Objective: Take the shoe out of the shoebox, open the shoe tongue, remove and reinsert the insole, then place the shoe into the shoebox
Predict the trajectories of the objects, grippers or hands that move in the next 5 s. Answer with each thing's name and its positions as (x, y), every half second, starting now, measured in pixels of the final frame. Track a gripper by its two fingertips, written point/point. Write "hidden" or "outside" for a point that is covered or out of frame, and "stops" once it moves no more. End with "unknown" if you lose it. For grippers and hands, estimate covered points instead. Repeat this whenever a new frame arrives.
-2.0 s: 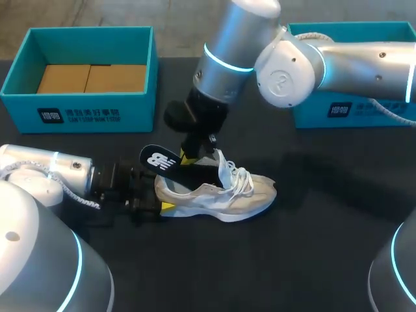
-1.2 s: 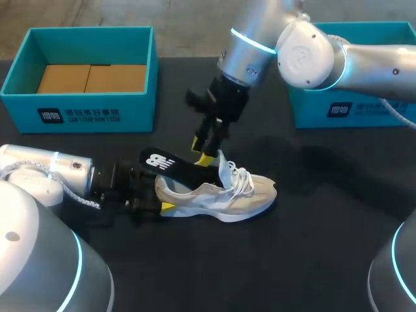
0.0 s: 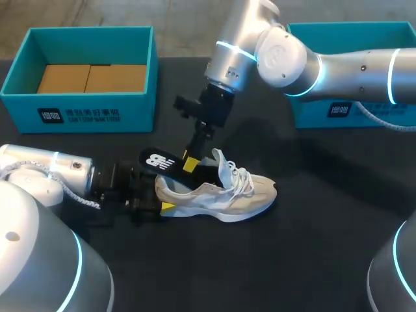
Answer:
black insole with white logo: (194, 176) (194, 175) (194, 175) (194, 174) (190, 155) (188, 137) (188, 125) (189, 113) (189, 103) (190, 94) (190, 83)
robot's right gripper: (188, 171)/(186, 166) (181, 176)/(180, 172) (181, 175)/(181, 173) (181, 172)/(181, 172) (176, 151)/(176, 150) (177, 124)/(177, 123) (178, 124)/(178, 123) (179, 111)/(179, 111) (180, 84)/(180, 84) (183, 77)/(183, 77) (181, 68)/(181, 68)

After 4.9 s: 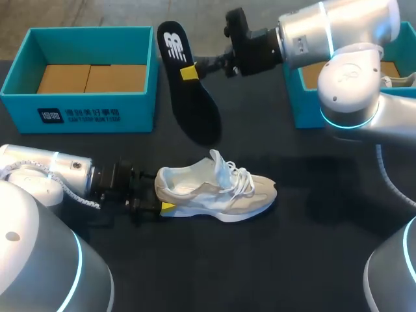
black insole with white logo: (190, 86) (189, 70) (198, 69) (208, 74) (211, 85) (229, 97) (249, 103) (258, 104) (255, 99) (250, 92) (249, 90)
robot's right gripper: (182, 75)/(182, 74) (181, 55)/(181, 54) (190, 49)/(190, 49) (202, 57)/(202, 56) (205, 66)/(206, 66) (223, 80)/(224, 80) (243, 83)/(243, 83) (256, 85)/(256, 85) (254, 86)/(254, 86) (244, 74)/(244, 74) (242, 73)/(242, 73)

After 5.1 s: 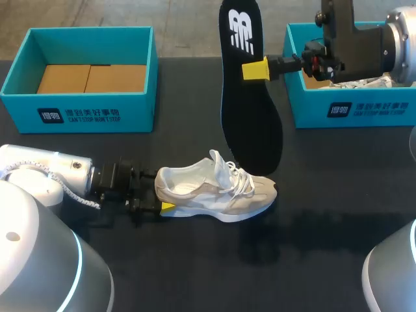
robot's left gripper: (175, 182)/(175, 205) (175, 182)/(175, 205) (175, 182)/(175, 205) (175, 182)/(175, 205) (174, 181)/(173, 209) (164, 173)/(161, 200) (158, 169)/(154, 196) (161, 161)/(154, 187) (169, 155)/(162, 181) (171, 156)/(164, 183) (166, 158)/(162, 186)

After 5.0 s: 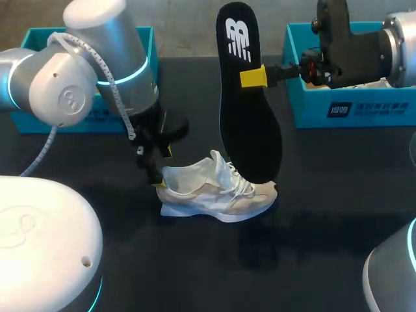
beige and white sneaker: (216, 192) (216, 192) (216, 192) (216, 192) (216, 192) (216, 192) (215, 192) (211, 191) (207, 190) (201, 181) (198, 171)
robot's left gripper: (166, 158)/(162, 186) (166, 158)/(162, 185) (166, 158)/(162, 185) (179, 149)/(175, 176) (195, 153)/(193, 176) (204, 163)/(202, 186) (205, 175)/(204, 184) (203, 181)/(203, 182) (201, 178)/(200, 178) (198, 168)/(197, 169) (200, 161)/(199, 161)

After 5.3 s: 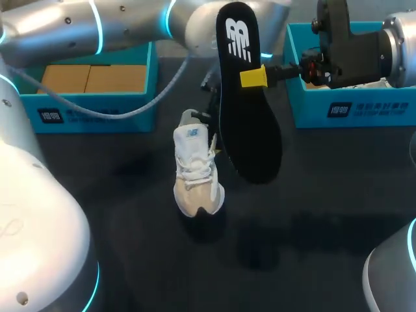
beige and white sneaker: (198, 166) (205, 166) (213, 177) (216, 185) (217, 190) stops
black insole with white logo: (249, 97) (249, 97) (249, 97) (249, 97) (249, 97) (249, 97) (249, 97) (254, 92) (267, 78) (282, 67) (293, 74)
robot's left gripper: (206, 157)/(205, 157) (215, 158)/(213, 158) (222, 169)/(220, 169) (225, 178)/(224, 178) (233, 183)/(218, 179) (245, 165)/(213, 160) (240, 153)/(206, 153) (246, 144)/(211, 148) (240, 118)/(206, 130) (230, 103)/(200, 120) (220, 94)/(197, 116)
robot's right gripper: (241, 80)/(241, 80) (241, 80)/(241, 80) (241, 80)/(241, 80) (241, 80)/(241, 80) (241, 80)/(241, 80) (241, 80)/(241, 80) (241, 80)/(241, 80) (241, 79)/(241, 79) (263, 54)/(263, 54) (279, 39)/(279, 40) (291, 48)/(291, 49)

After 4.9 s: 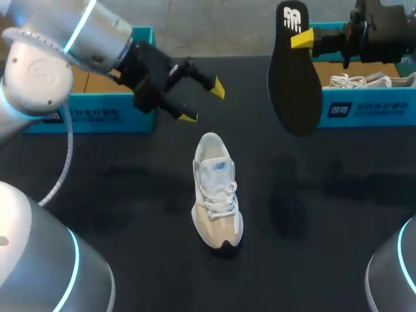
black insole with white logo: (294, 71) (288, 86) (272, 113) (256, 116) (247, 108) (244, 107) (246, 106) (237, 105) (225, 105) (221, 104) (213, 95)
robot's left gripper: (222, 97)/(197, 118) (214, 90)/(201, 115) (214, 86)/(210, 112) (229, 89)/(226, 115) (238, 92)/(236, 118) (238, 100)/(238, 107) (242, 105)/(242, 106) (234, 103)/(233, 105) (220, 103)/(220, 105) (219, 99)/(219, 101) (209, 91)/(209, 93)
robot's right gripper: (291, 45)/(291, 46) (286, 62)/(286, 63) (271, 91)/(271, 91) (256, 94)/(256, 94) (245, 83)/(245, 84) (243, 83)/(243, 84) (241, 83)/(241, 88) (255, 80)/(256, 106) (291, 85)/(291, 112) (299, 86)/(298, 114) (299, 86)/(298, 114)

